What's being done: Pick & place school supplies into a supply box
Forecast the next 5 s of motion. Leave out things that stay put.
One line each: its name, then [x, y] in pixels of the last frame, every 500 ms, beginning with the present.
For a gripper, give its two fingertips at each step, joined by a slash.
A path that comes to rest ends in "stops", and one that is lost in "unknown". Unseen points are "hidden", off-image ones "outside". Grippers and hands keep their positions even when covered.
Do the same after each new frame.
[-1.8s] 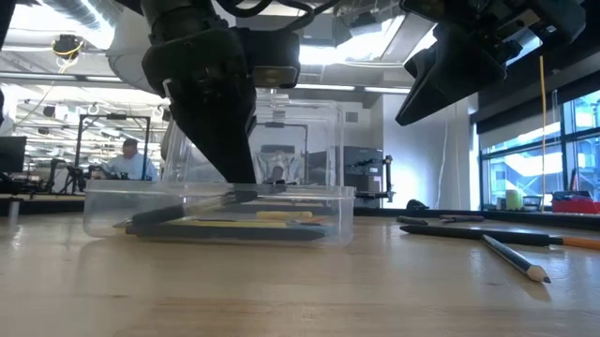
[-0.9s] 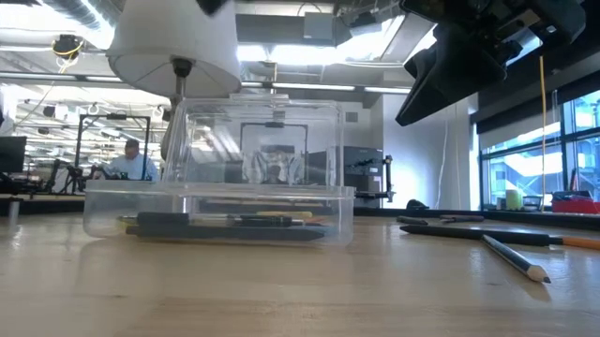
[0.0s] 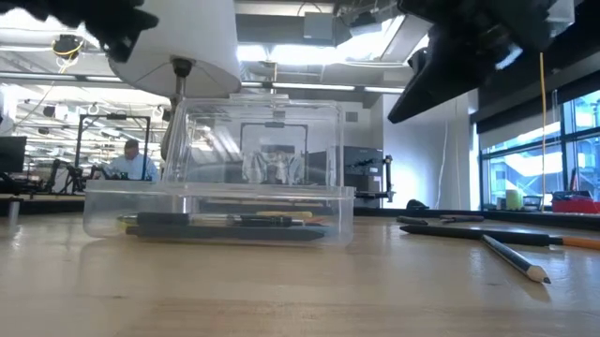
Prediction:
yellow mechanical pencil: [284, 215] [284, 215] [284, 215] [284, 215] [284, 215] [284, 215] [284, 215] [284, 215] [283, 203] [283, 147] [277, 100]
robot's left gripper: [155, 21]/[143, 4] [149, 58]/[141, 46] [153, 67]/[148, 57] [153, 67]/[148, 57] [153, 67]/[148, 57] [153, 68]/[148, 58] [152, 72]/[147, 62] stops
robot's right gripper: [392, 121]/[389, 122] [349, 82]/[352, 83] [317, 48]/[321, 49] [293, 122]/[296, 124] [291, 147]/[303, 154] [280, 171]/[292, 175] [281, 198]/[293, 199] [285, 220]/[294, 220] [288, 220]/[291, 220] [287, 153]/[289, 154] [283, 59]/[285, 62]

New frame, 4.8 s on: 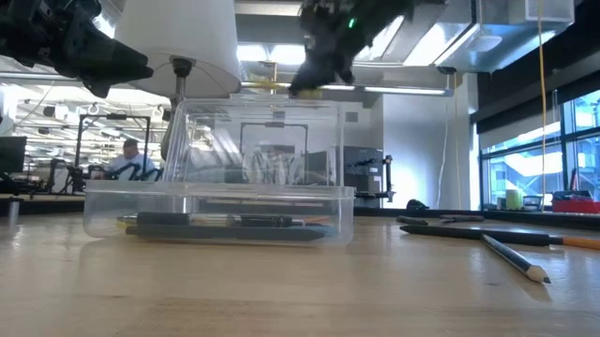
yellow mechanical pencil: [283, 89] [267, 116] [251, 143] [242, 185] [244, 203] [244, 215] stops
robot's left gripper: [152, 72]/[147, 63] [152, 72]/[147, 63] [152, 72]/[147, 63] [152, 72]/[147, 63] [152, 72]/[147, 63] [152, 73]/[147, 62] [153, 66]/[149, 54] [182, 9]/outside outside [305, 78]/[315, 72] [312, 161]/[322, 158]
robot's right gripper: [290, 92]/[292, 93] [277, 48]/[278, 51] [266, 154]/[268, 153] [261, 205]/[263, 202] [259, 207]/[263, 203] [287, 134]/[287, 136] [414, 86]/[402, 95] [430, 123]/[422, 130] [463, 150]/[450, 155] [483, 175]/[469, 177] [488, 181]/[475, 182]

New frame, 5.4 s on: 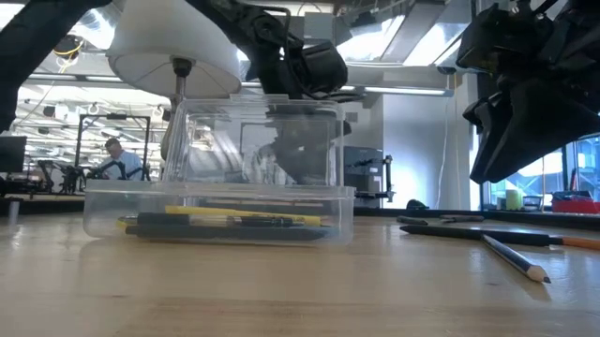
clear plastic supply box: [228, 178] [228, 178] [228, 178] [228, 178] [228, 178] [219, 176] [213, 175] [207, 174] [202, 173] stops
clear pen with black grip: [211, 220] [211, 220] [211, 220] [211, 220] [211, 220] [204, 223] [200, 224] [196, 225] stops
yellow mechanical pencil: [244, 215] [244, 215] [244, 215] [244, 215] [244, 215] [236, 218] [232, 219] [228, 220] stops
robot's left gripper: [309, 187]/[319, 186] [306, 204]/[316, 204] [299, 216]/[308, 217] [280, 220]/[280, 220] [245, 222]/[246, 222] [216, 218]/[217, 218] [158, 209]/[158, 209] [109, 217]/[109, 217] [98, 180]/[98, 180] [106, 176]/[109, 174] [122, 183]/[124, 180]
robot's right gripper: [488, 181]/[475, 182] [488, 183]/[475, 184] [489, 184]/[475, 184] [490, 185]/[476, 185] [496, 186]/[483, 187] [496, 186]/[483, 187] [496, 185]/[483, 187] [494, 184]/[481, 186] [498, 184]/[485, 188] [498, 185]/[485, 188] [487, 181]/[476, 184]

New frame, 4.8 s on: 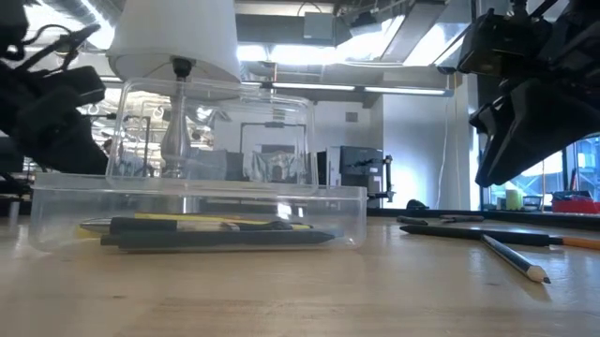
orange pencil with red eraser: hidden hidden hidden hidden hidden [141, 218] [146, 216] [168, 181] [193, 117] [214, 27] hidden
robot's left gripper: [120, 180]/[123, 177] [126, 184]/[128, 182] [126, 189]/[127, 189] [125, 200]/[127, 201] [121, 216]/[124, 217] [125, 221]/[126, 222] [126, 218]/[126, 218] [136, 191]/[137, 191] [148, 126]/[149, 126] [176, 23]/[176, 23] outside
robot's right gripper: [492, 183]/[480, 186] [467, 180]/[458, 182] [444, 178]/[439, 181] [435, 173]/[430, 176] [434, 172]/[430, 175] [435, 173]/[430, 175] [439, 174]/[433, 177] stops

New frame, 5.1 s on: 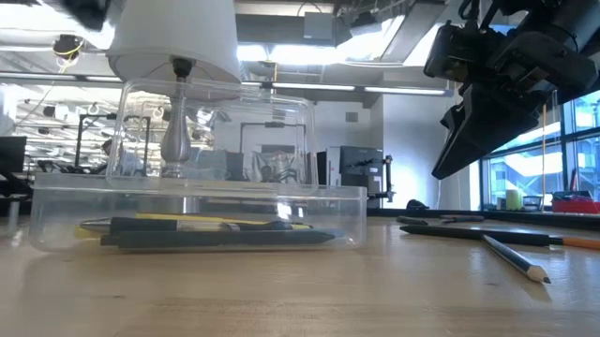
clear plastic supply box: [202, 173] [202, 173] [199, 173] [196, 173] [193, 173] [192, 163] [195, 162] [197, 173] stops
clear pen with black grip: [192, 226] [192, 226] [188, 226] [184, 226] [180, 225] [187, 212] [193, 212] [192, 229] stops
orange pencil with red eraser: hidden [232, 91] [220, 122] [208, 154] [199, 182] [193, 194] [185, 209] [183, 221] stops
dark gray pen: [217, 239] [217, 239] [213, 238] [208, 238] [203, 237] [204, 218] [204, 217] [199, 239] stops
robot's left gripper: outside [159, 87]/[159, 86] [149, 158]/[149, 157] [131, 180]/[130, 179] [117, 177]/[116, 176] [116, 182]/[113, 179] [127, 158]/[123, 154] [152, 89]/[151, 84] [171, 41]/[173, 40] [200, 37]/[202, 32] [197, 28]/[198, 21]
robot's right gripper: [441, 174]/[435, 178] [439, 173]/[434, 177] [439, 173]/[434, 177] [439, 173]/[435, 177] [439, 173]/[435, 177] [439, 173]/[435, 177] [439, 173]/[435, 177] [463, 185]/[455, 189] [489, 178]/[480, 183] [480, 136]/[473, 145] [491, 154]/[491, 157]

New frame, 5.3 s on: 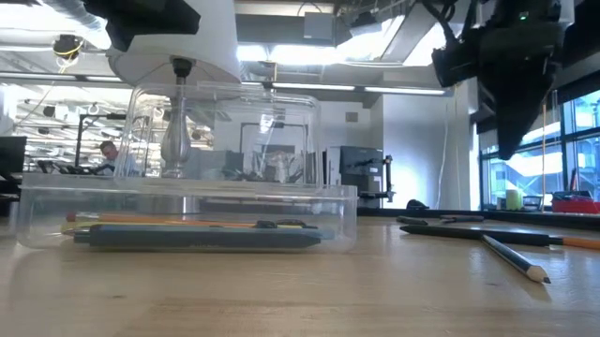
orange pencil with yellow eraser cap: [574, 242] [574, 242] [574, 242] [574, 242] [576, 245] [579, 247] [580, 229] [549, 193] [469, 137] [349, 85] [283, 36]
black pen: [480, 235] [480, 235] [480, 235] [480, 235] [471, 235] stops
robot's right gripper: [505, 156]/[506, 160] outside outside outside outside outside outside outside [569, 161]/[566, 162] [387, 122]/[385, 125] [306, 100]/[305, 105]

